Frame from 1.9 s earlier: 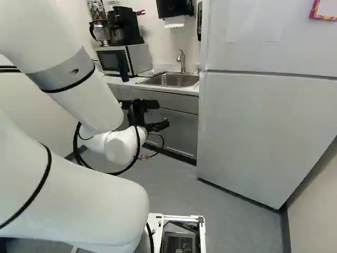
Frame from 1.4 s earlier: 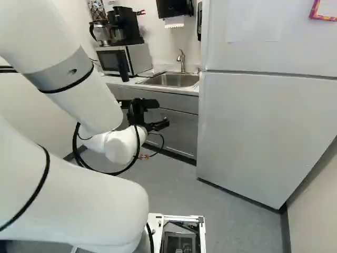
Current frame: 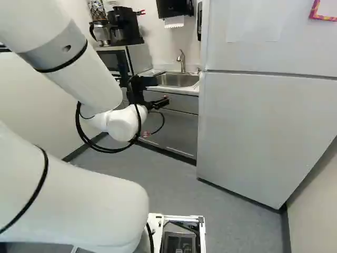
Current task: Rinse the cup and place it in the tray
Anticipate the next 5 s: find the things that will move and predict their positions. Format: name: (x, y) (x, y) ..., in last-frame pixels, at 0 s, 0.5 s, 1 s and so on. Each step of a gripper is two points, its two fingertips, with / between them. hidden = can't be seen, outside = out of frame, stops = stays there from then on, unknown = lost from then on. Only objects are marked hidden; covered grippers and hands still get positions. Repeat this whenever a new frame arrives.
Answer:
black two-finger gripper: (140, 94)/(166, 98) (140, 87)/(167, 91) (139, 81)/(167, 84) (139, 75)/(167, 78) (139, 71)/(167, 73) (138, 66)/(167, 68) (138, 62)/(166, 64) (138, 58)/(166, 60) (137, 54)/(166, 56) (137, 51)/(166, 52) (136, 45)/(165, 46)

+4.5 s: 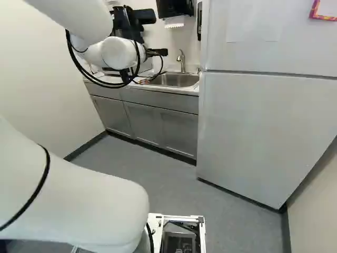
dark blue cup: (124, 73) (124, 73) (124, 73) (124, 73) (123, 73) (123, 74) (123, 75) (124, 77) (122, 79) (118, 82) (114, 84)
metal faucet handle: (182, 53) (182, 53) (182, 53) (182, 53) (182, 53) (182, 53) (185, 54) (189, 54) (190, 55) (191, 56) (192, 57)

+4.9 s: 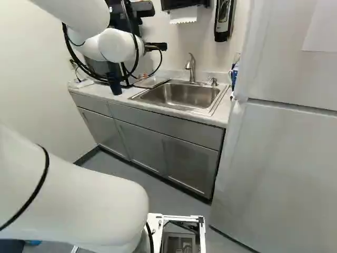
dark blue cup: (115, 84) (111, 86) (106, 90) (95, 93) (84, 96) (84, 96) (84, 96) (84, 96) (84, 96) hidden hidden
metal faucet handle: (192, 57) (193, 58) (193, 59) (186, 60) (180, 61) stops
black two-finger gripper: (136, 46)/(165, 46) (136, 46)/(165, 46) (136, 46)/(165, 46) (136, 46)/(165, 46) (136, 46)/(165, 46) (140, 47)/(168, 48) (145, 49)/(172, 50) (150, 53)/(176, 55) (154, 56)/(178, 58) (156, 58)/(180, 60) (157, 55)/(180, 56)

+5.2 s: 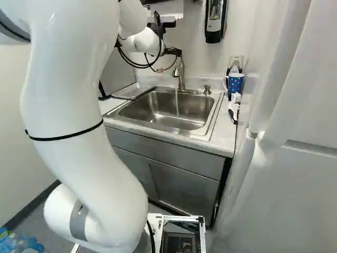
black two-finger gripper: (158, 53)/(181, 54) (158, 52)/(181, 53) (159, 55)/(183, 56) (161, 59)/(186, 60) (161, 64)/(187, 65) (159, 75)/(186, 77) (156, 86)/(183, 89) (153, 94)/(180, 98) (151, 95)/(177, 98) (144, 95)/(171, 98) (135, 96)/(162, 98)

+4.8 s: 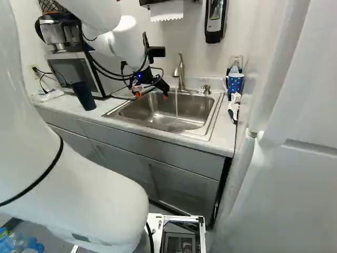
black two-finger gripper: (139, 96)/(165, 98) (130, 97)/(156, 98) (121, 98)/(147, 98) (112, 98)/(139, 97) (102, 99)/(130, 97) (92, 101)/(121, 97) (82, 101)/(111, 96) (73, 100)/(103, 95) (69, 100)/(100, 96) stops

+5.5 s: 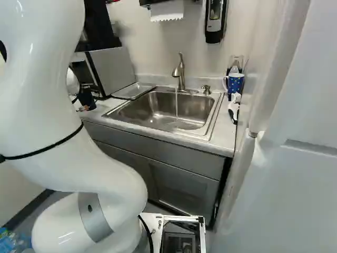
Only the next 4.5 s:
dark blue cup: (84, 96) (84, 96) (84, 96) (84, 96) (84, 95) (84, 94) (84, 93) (90, 88) (98, 85) (107, 84)
black two-finger gripper: (68, 96)/(97, 94) (70, 96)/(96, 94) (72, 96)/(95, 95) (75, 96)/(94, 95) (74, 96)/(94, 94) (74, 95)/(93, 93) (74, 93)/(93, 92) (81, 88)/(100, 87) (89, 84)/(107, 84) (98, 83)/(116, 82)

